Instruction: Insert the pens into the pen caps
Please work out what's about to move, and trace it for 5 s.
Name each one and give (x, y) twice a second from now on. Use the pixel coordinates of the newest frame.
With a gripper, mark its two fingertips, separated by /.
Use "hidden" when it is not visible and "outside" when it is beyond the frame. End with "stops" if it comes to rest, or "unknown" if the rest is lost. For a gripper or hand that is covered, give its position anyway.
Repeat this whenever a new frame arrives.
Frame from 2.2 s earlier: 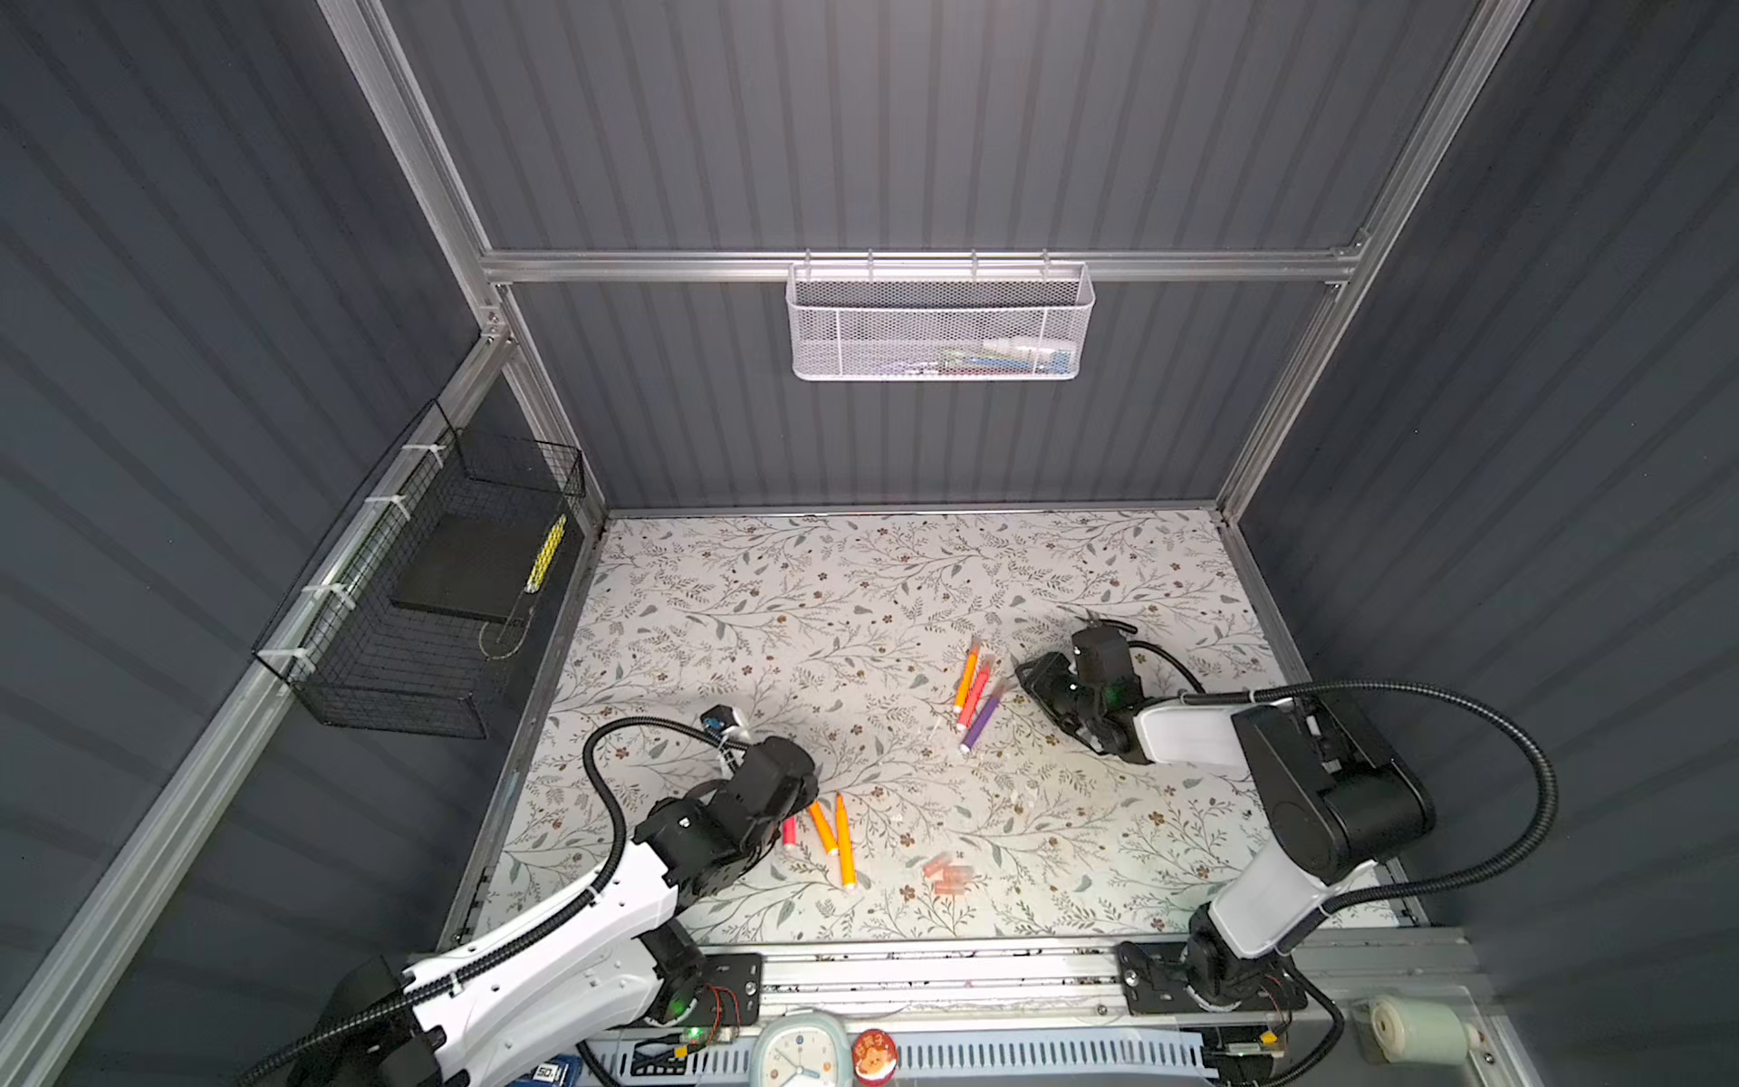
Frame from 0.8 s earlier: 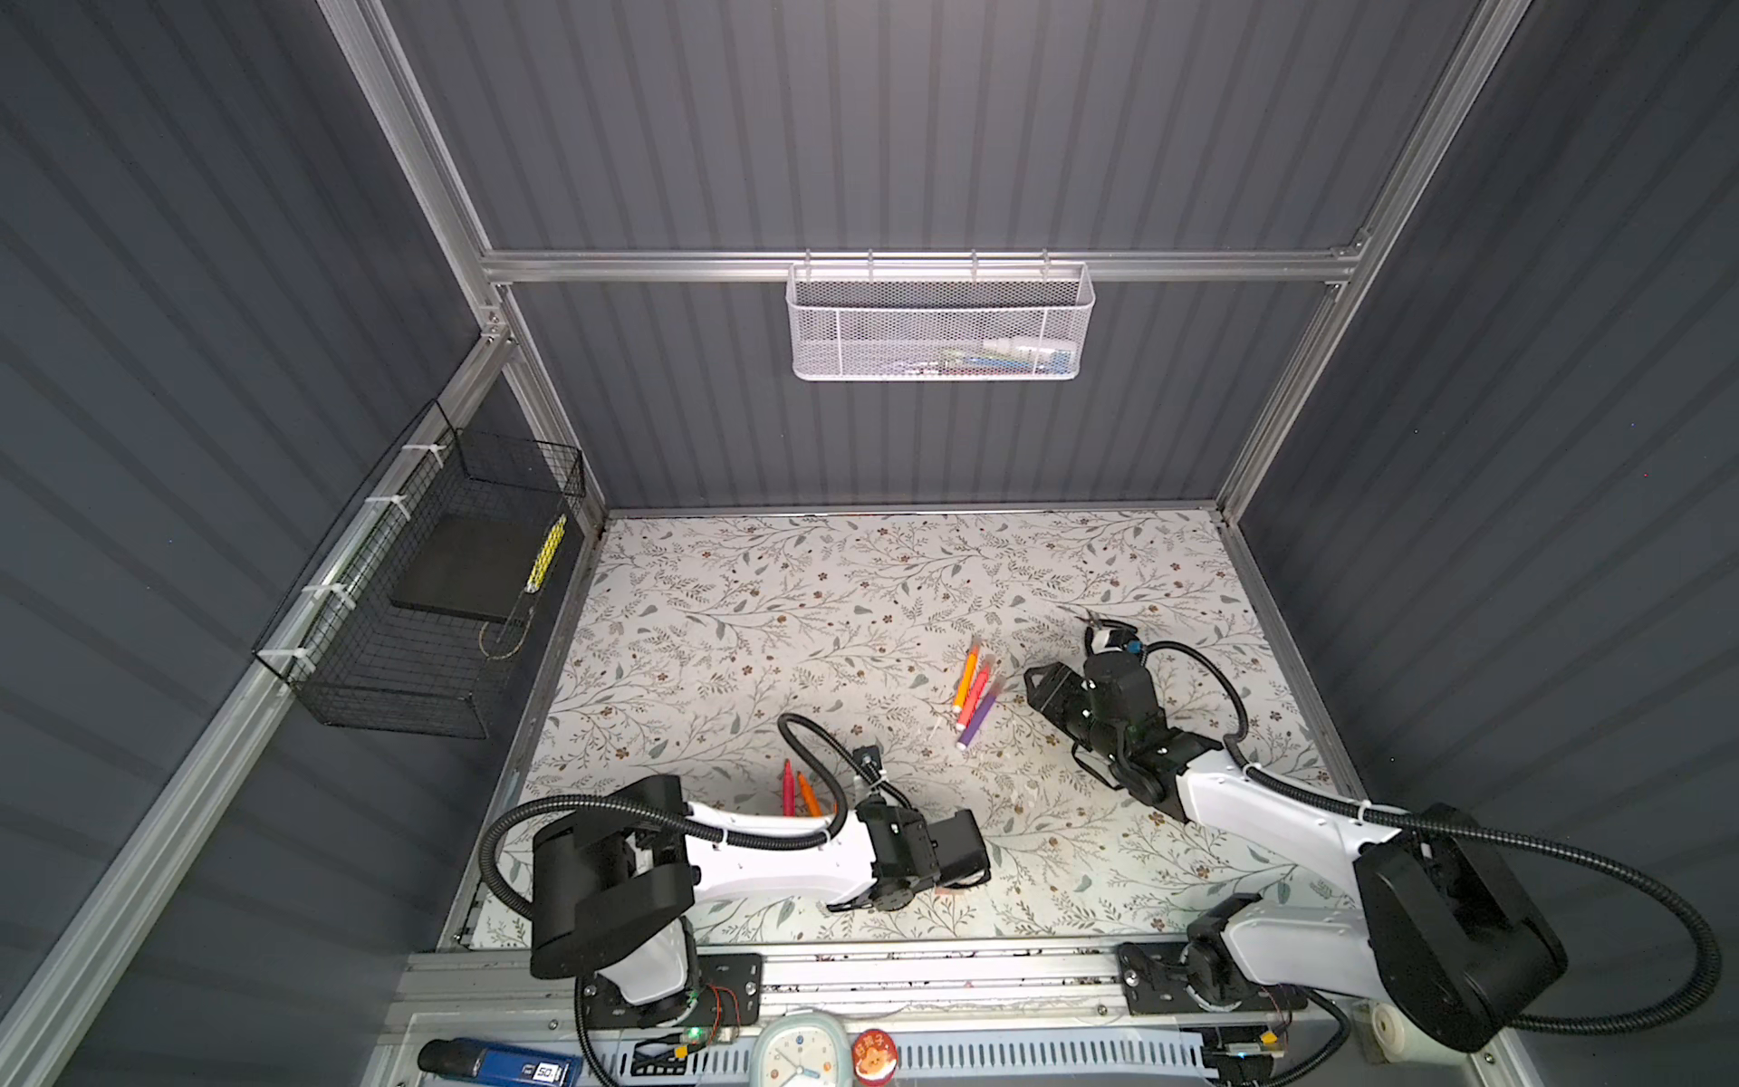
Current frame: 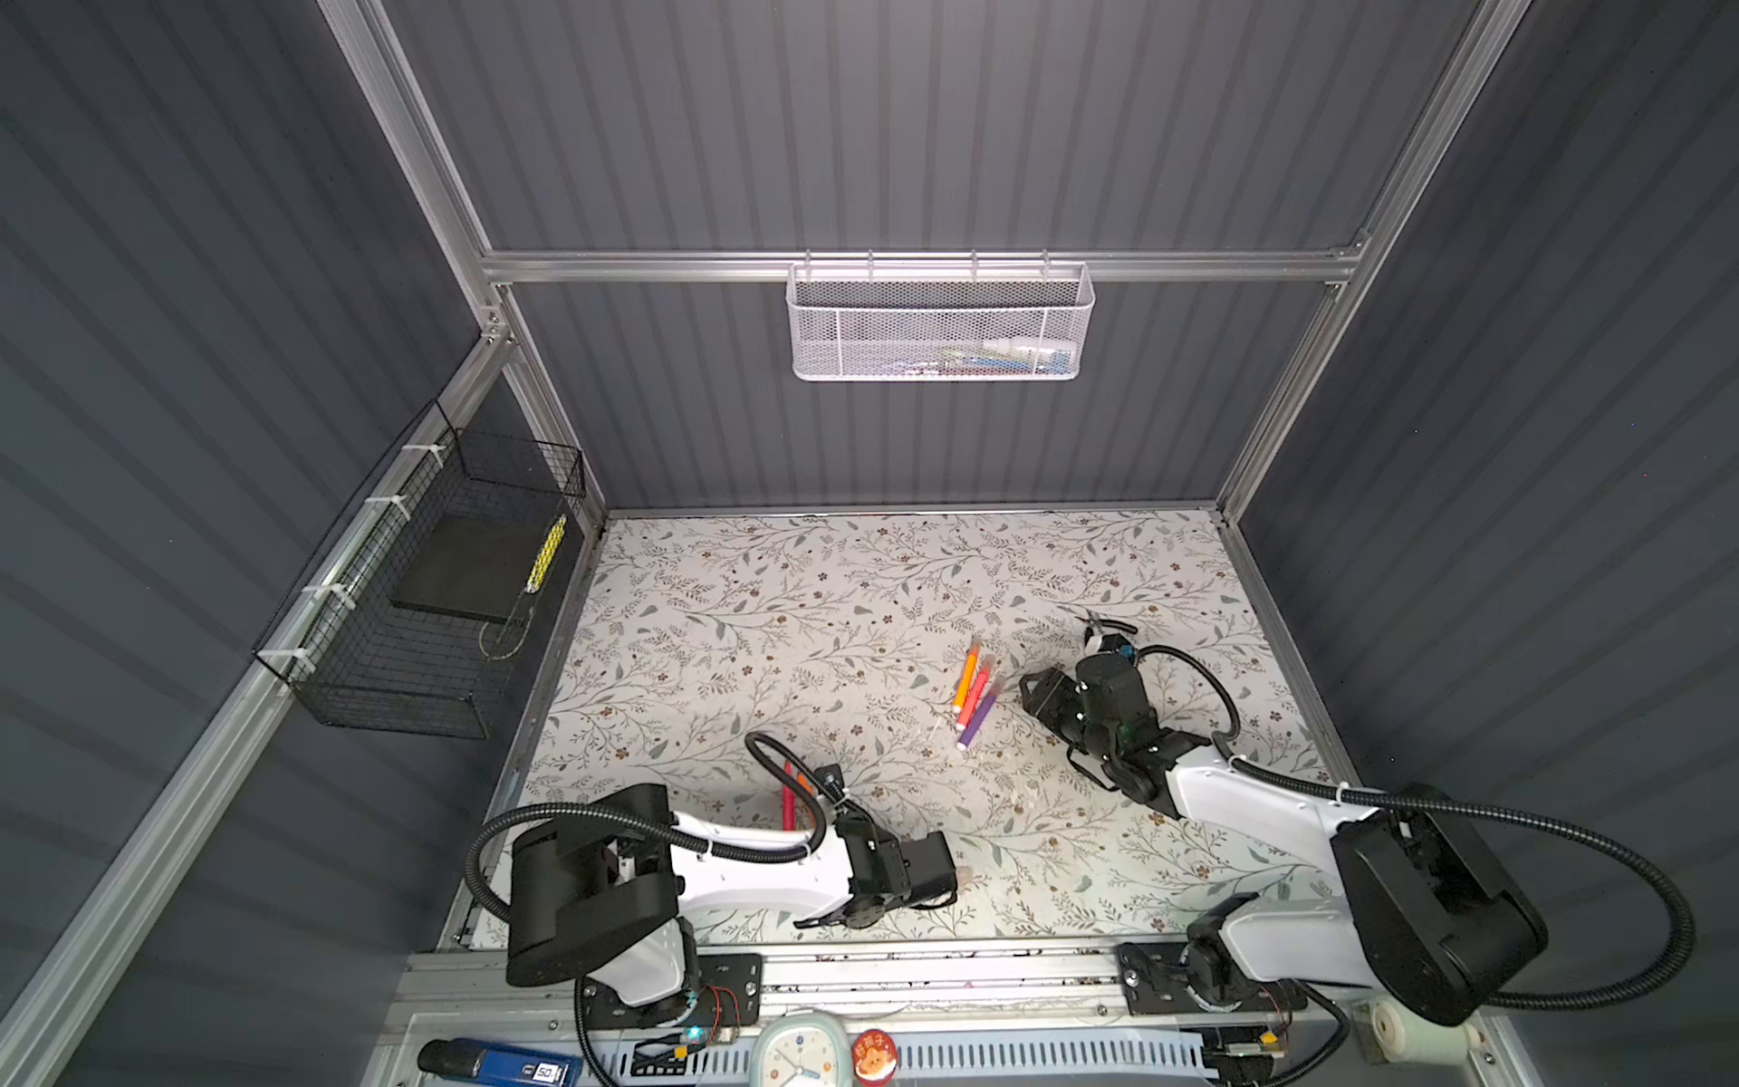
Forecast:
robot's left gripper: (823, 856)/(860, 846) (833, 854)/(868, 844) (848, 853)/(868, 848) (858, 850)/(875, 846) (876, 828)/(886, 826) (916, 761)/(926, 762) (939, 767)/(948, 771) (946, 762)/(955, 767) (947, 761)/(964, 770) (946, 757)/(962, 766) (944, 752)/(953, 756)
robot's right gripper: (1022, 680)/(1047, 699) (1024, 680)/(1049, 699) (1024, 680)/(1049, 700) (1026, 680)/(1051, 700) (1025, 684)/(1050, 702) (975, 708)/(999, 719) (939, 712)/(960, 719) stops

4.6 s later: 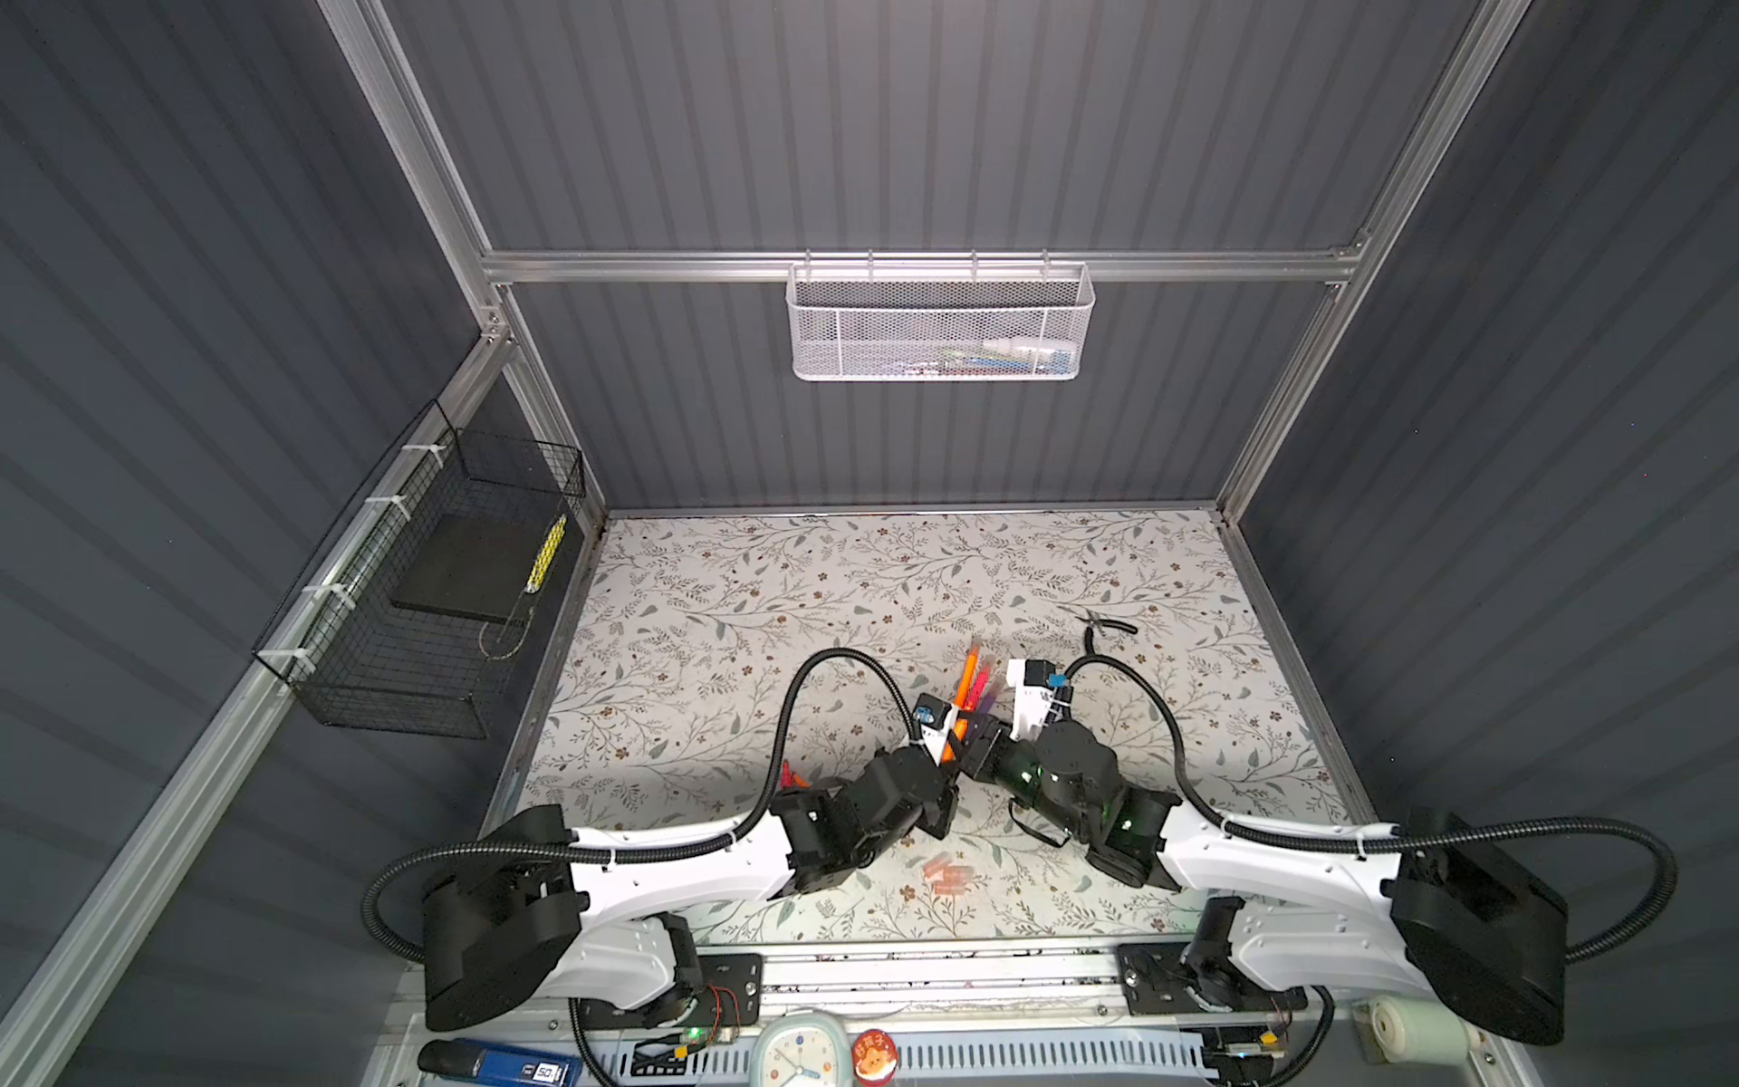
orange pen: (951, 745) (927, 728) (846, 666) (840, 666) (839, 666) (835, 666) (829, 666) (823, 664) (815, 661) stops
robot's left gripper: (945, 756)/(961, 765) (925, 738)/(935, 742) (849, 659)/(859, 661) (842, 679)/(852, 682) (843, 679)/(853, 682) (838, 675)/(848, 678) (834, 674)/(844, 677) (818, 673)/(828, 674) stops
robot's right gripper: (939, 714)/(945, 715) (941, 712)/(960, 716) (988, 757)/(1012, 757) (957, 853)/(983, 848) (930, 851)/(959, 848) (915, 852)/(947, 848) (878, 851)/(909, 844) (892, 860)/(926, 850) stops

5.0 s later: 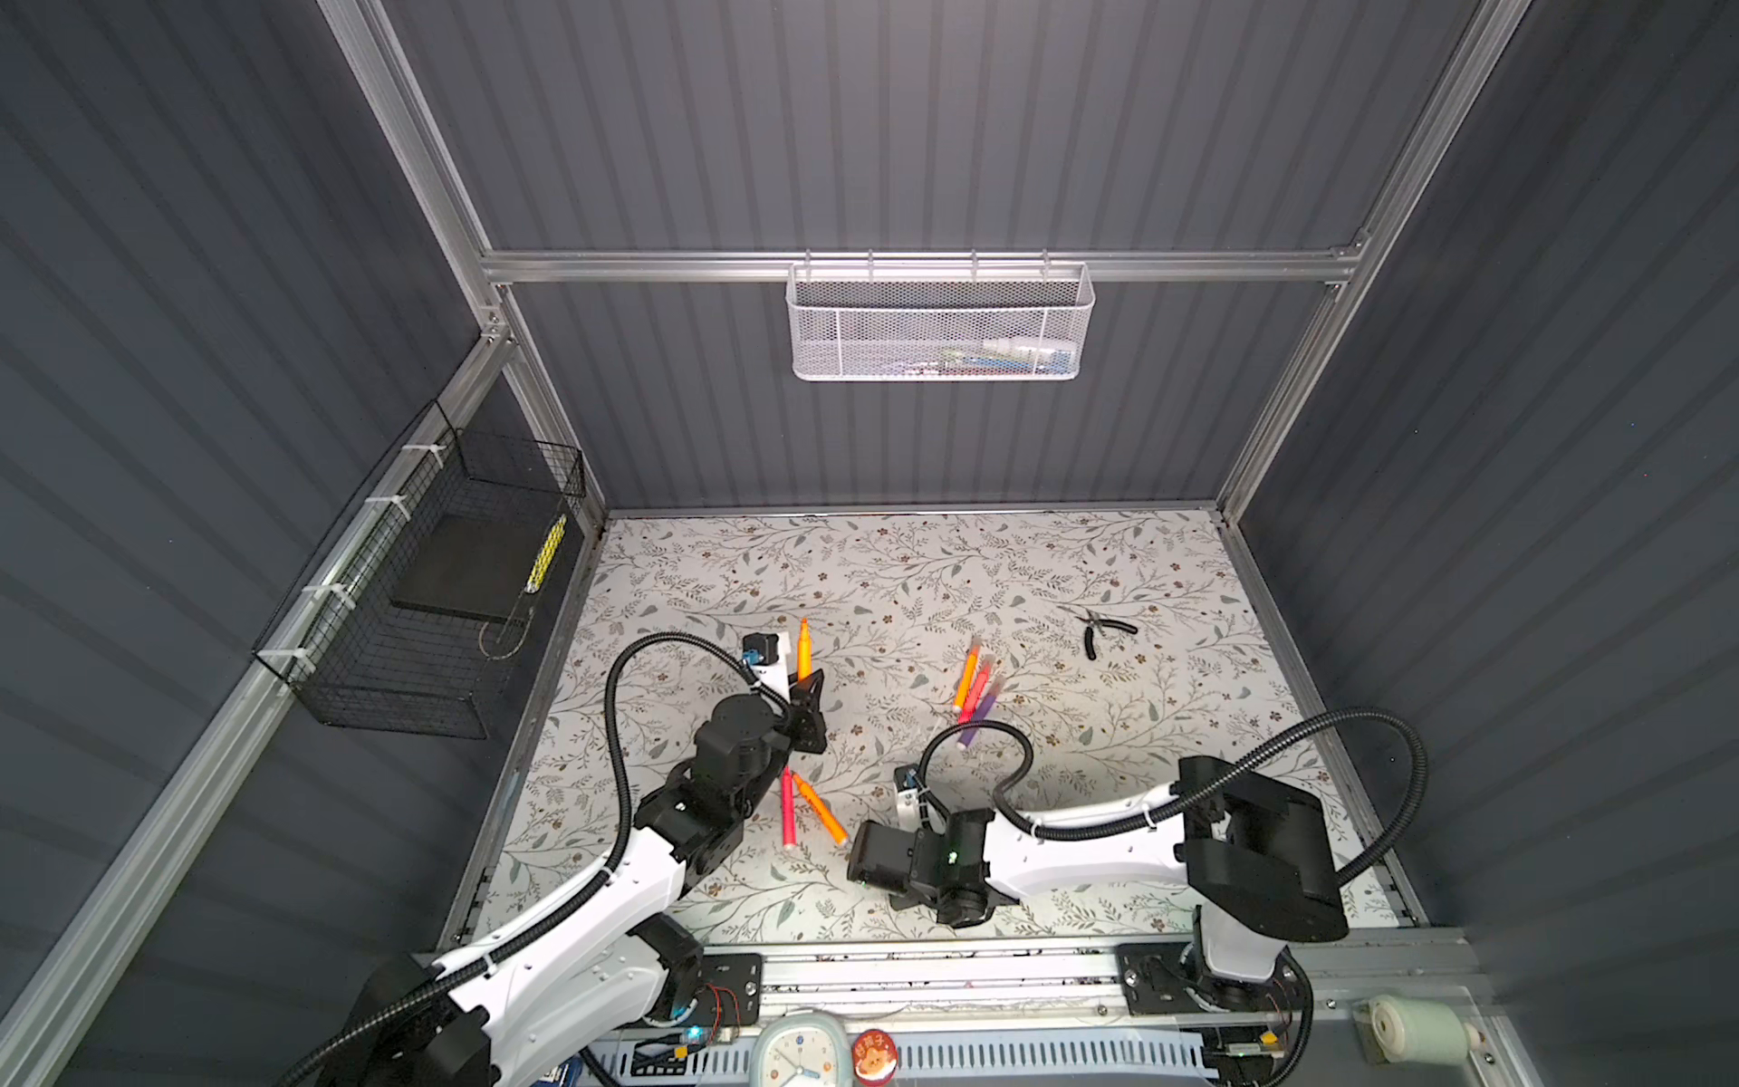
orange pen: (804, 658) (842, 677) (889, 708) (935, 739) stops
translucent pink pen cap: hidden hidden hidden (1035, 674) (1004, 668) (980, 663) (968, 664) (968, 664) (967, 665) (960, 671) (958, 677)
robot's left gripper: (813, 673)/(822, 674) (851, 691)/(859, 694) (895, 708)/(901, 712) (947, 750)/(953, 757) stops
robot's right gripper: (905, 863)/(919, 860) (916, 782)/(926, 780) (1015, 698)/(1022, 699) (1036, 670)/(1043, 672) (1007, 663)/(1012, 664) (974, 654)/(979, 655) (963, 653)/(967, 653) (966, 656)/(970, 656) (967, 655)/(971, 655) (955, 665)/(959, 665) (957, 679)/(960, 679)

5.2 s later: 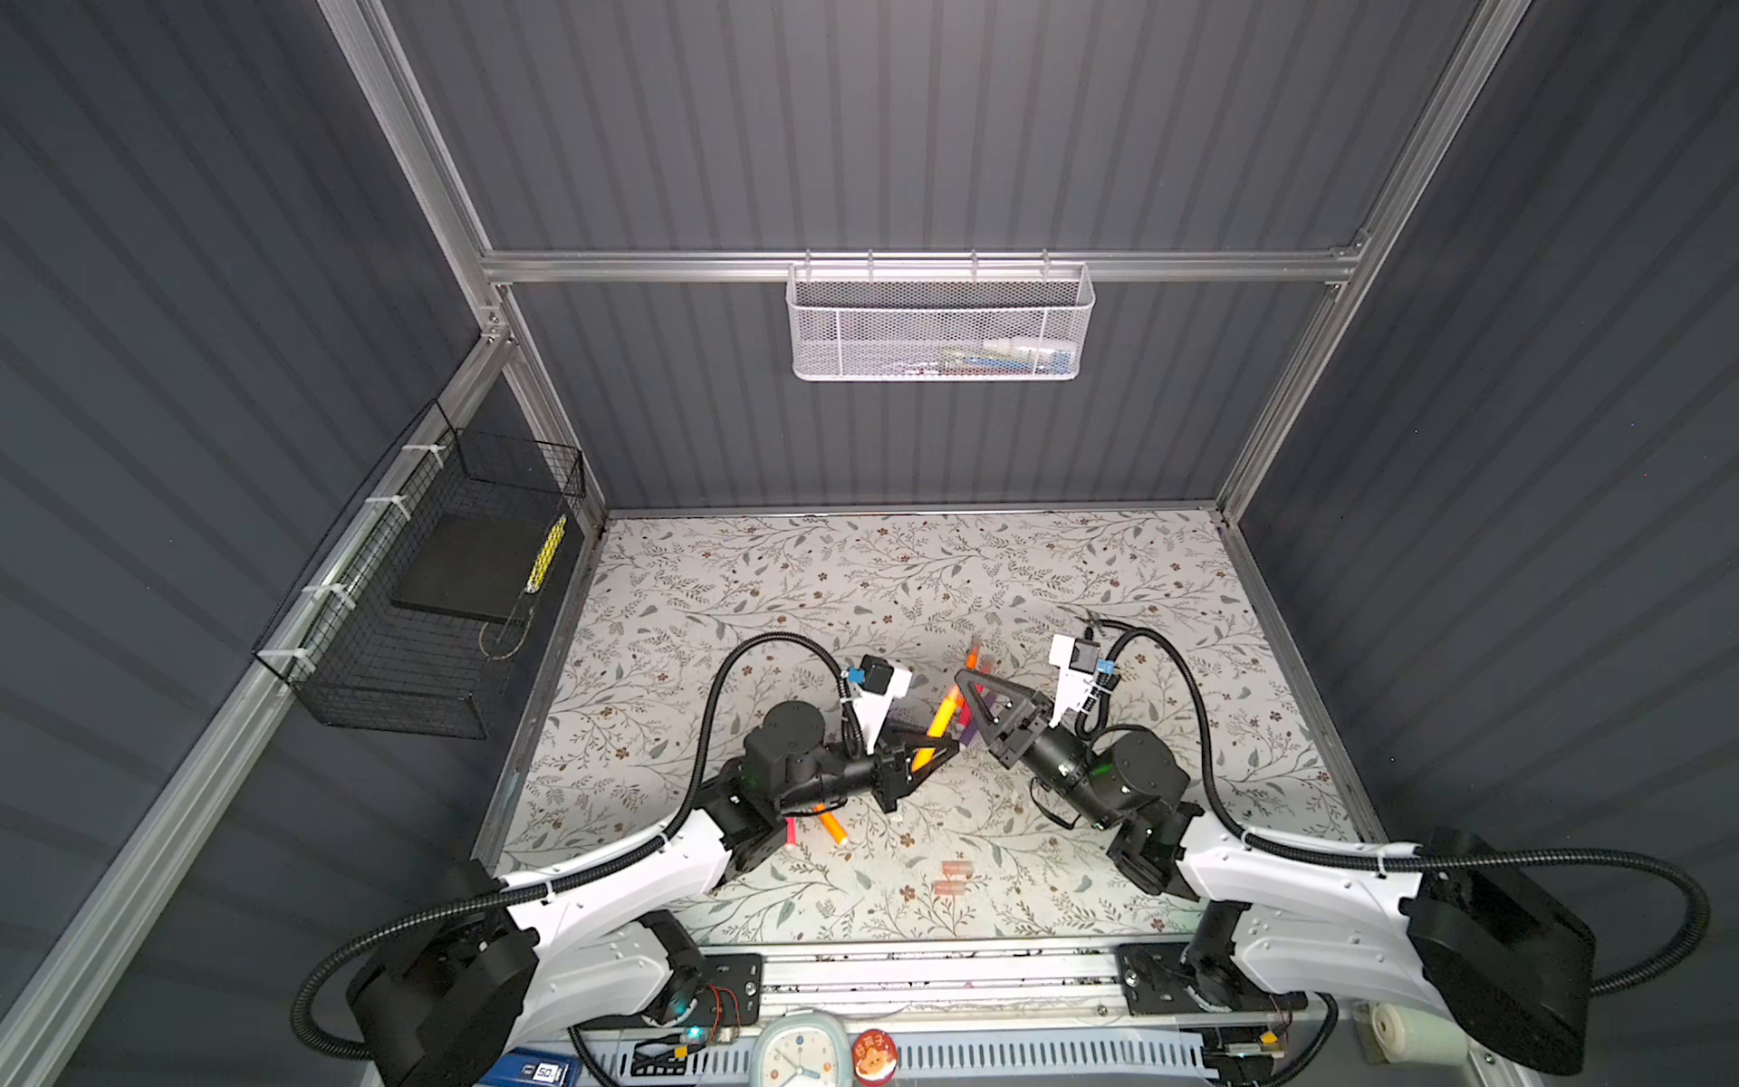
orange pen: (937, 726) (931, 724) (924, 723) (932, 731) (939, 739) (941, 740) (942, 733) (937, 729) (923, 709) (914, 671) (920, 669)
translucent pink pen cap: (959, 679) (951, 681) (943, 682) (953, 692) (961, 701) (965, 702) (963, 696) (958, 695) (943, 677) (927, 640) (927, 639)
robot's left gripper: (951, 737)/(956, 743) (949, 736)/(954, 742) (943, 732)/(947, 739) (946, 740)/(952, 748) (951, 752)/(956, 761) (953, 755)/(957, 763) (956, 742)/(961, 749) (934, 735)/(940, 743) (944, 742)/(949, 750) (919, 689)/(926, 694) (921, 682)/(929, 684)
robot's right gripper: (956, 678)/(959, 676) (950, 678)/(953, 676) (932, 709)/(944, 697) (966, 700)/(986, 687) (947, 686)/(967, 680) (949, 684)/(954, 682) (949, 674)/(953, 671) (939, 679)/(945, 679) (947, 679)/(953, 679) (1010, 689)/(1039, 694) (1127, 669)/(1172, 692)

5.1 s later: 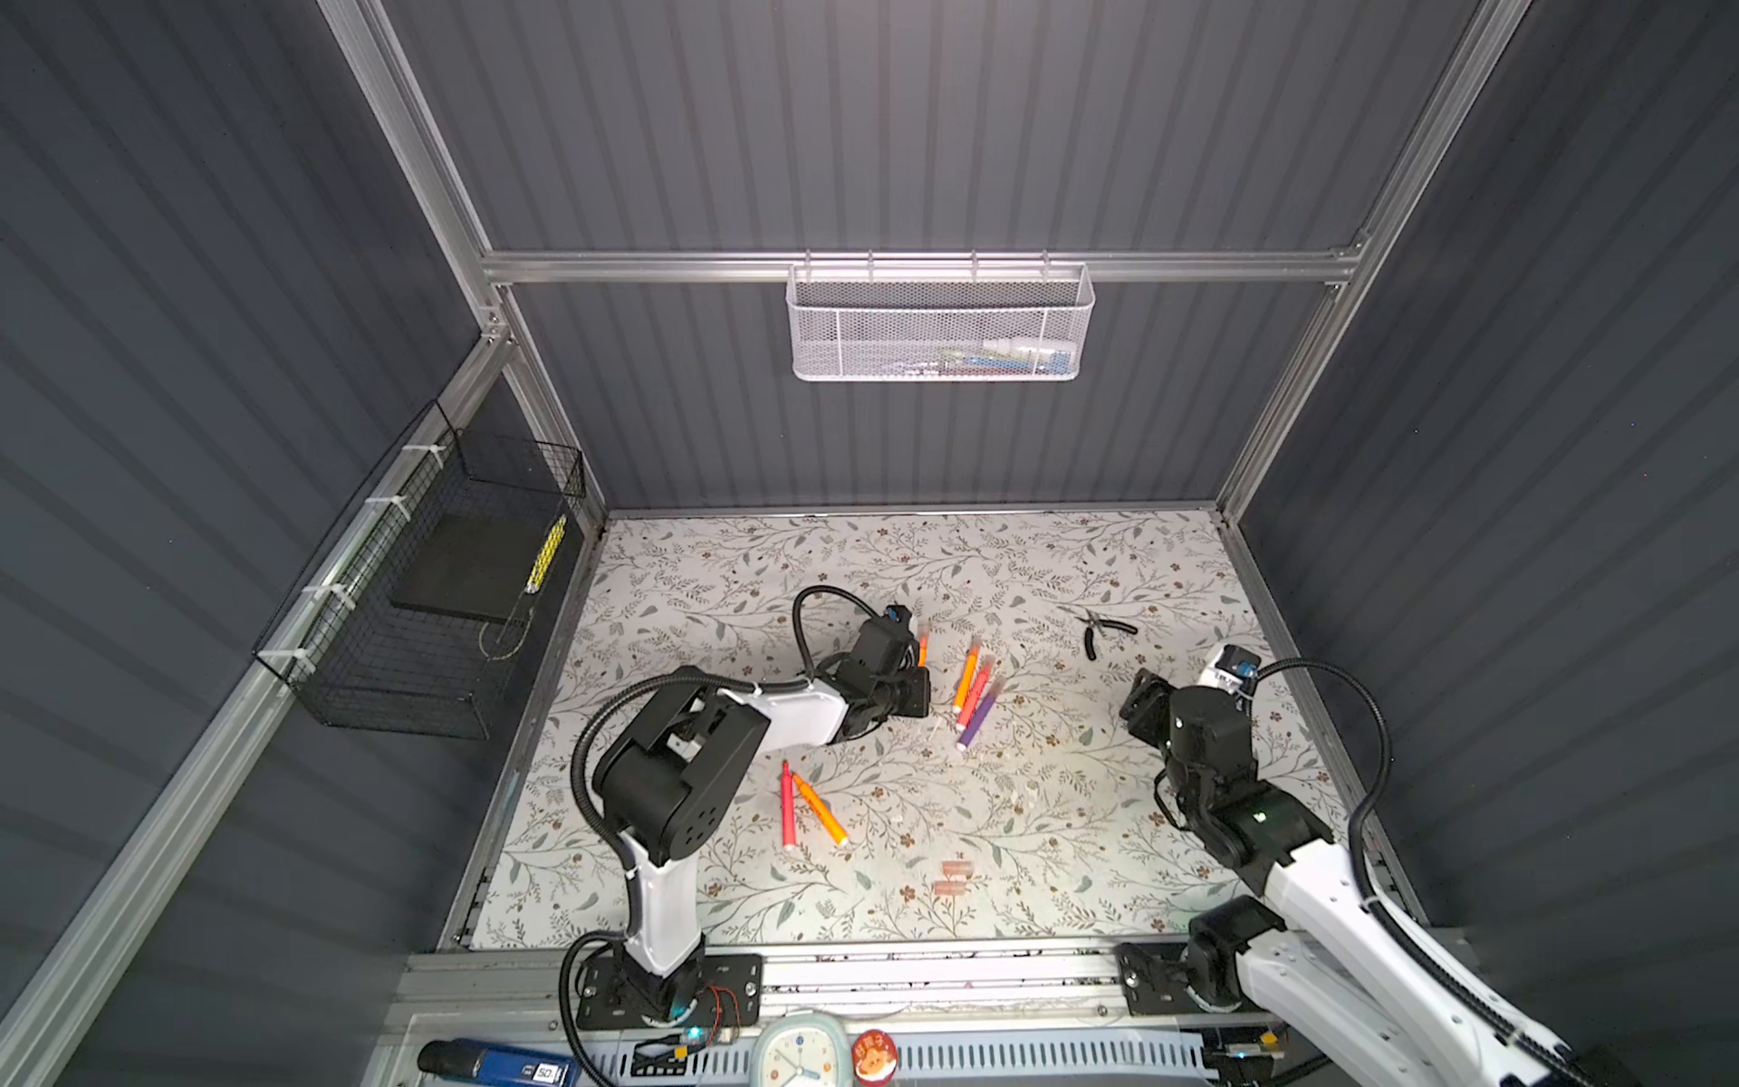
orange pen: (821, 810) (821, 810) (821, 810) (821, 810) (821, 810) hidden hidden hidden hidden hidden (965, 750)
robot's left gripper: (922, 686)/(930, 687) (935, 686)/(948, 686) (927, 682)/(945, 683) (823, 673)/(868, 656) (761, 769)/(789, 750) (811, 801)/(842, 781) (816, 836)/(849, 814) (821, 833)/(842, 818) (823, 830)/(834, 822) (843, 797)/(852, 793) (939, 759)/(948, 762)
robot's right gripper: (1141, 672)/(1187, 696) (1139, 676)/(1189, 701) (1138, 676)/(1188, 702) (1136, 675)/(1190, 703) (1125, 674)/(1184, 701) (1123, 678)/(1185, 705) (1119, 679)/(1181, 705) (1119, 679)/(1181, 705) (1119, 678)/(1180, 705) (1121, 674)/(1181, 700) (973, 710)/(1005, 717)

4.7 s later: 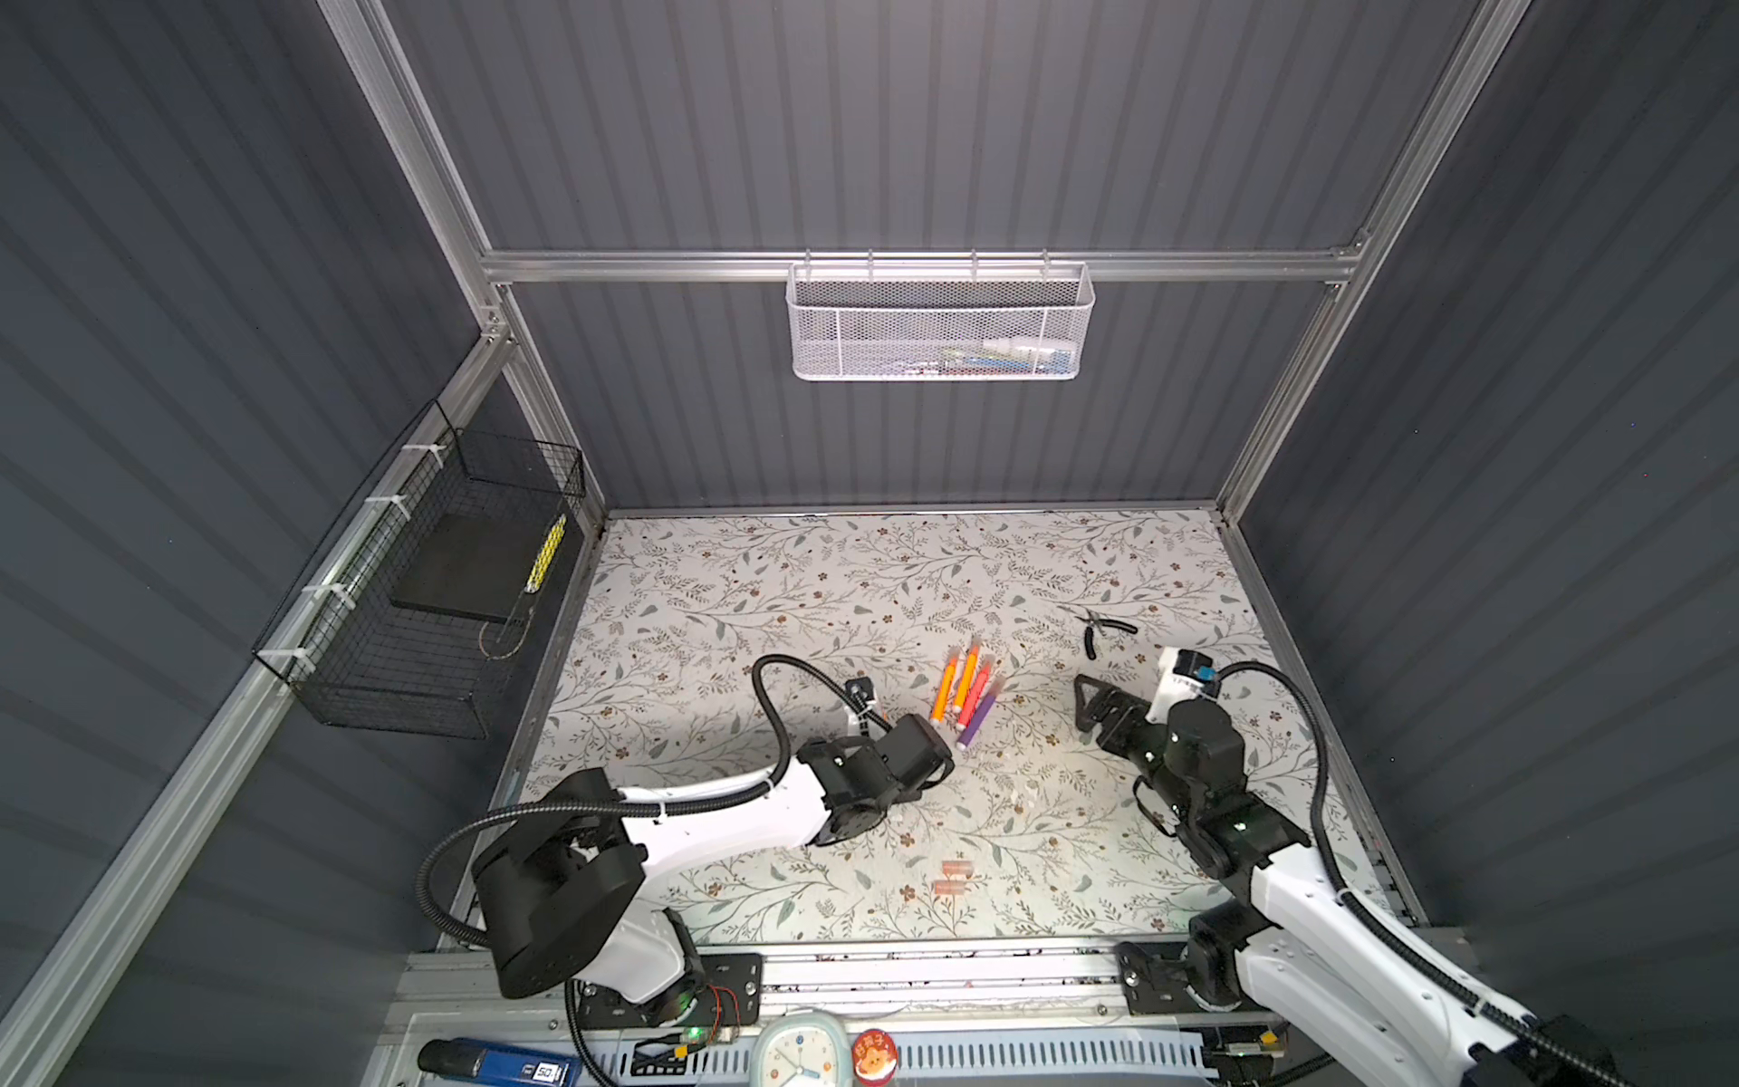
orange pen: hidden (965, 750) (967, 750) (959, 750) (949, 752) (936, 749) (921, 743) (880, 712) (848, 685) stops
robot's left gripper: (882, 764)/(892, 762) (951, 773)/(960, 777) (957, 769)/(966, 773) (948, 770)/(957, 774) (942, 770)/(953, 775) (941, 769)/(952, 774) (929, 763)/(939, 767) (861, 714)/(871, 715) (850, 701)/(860, 703) stops
robot's right gripper: (1076, 679)/(1125, 700) (953, 710)/(977, 717) (947, 714)/(963, 719) (942, 719)/(954, 723) (937, 726)/(943, 728) (919, 730)/(924, 731) (913, 729)/(929, 732) (953, 745)/(978, 751) (946, 814)/(977, 817) (947, 857)/(980, 859) (945, 871)/(981, 873)

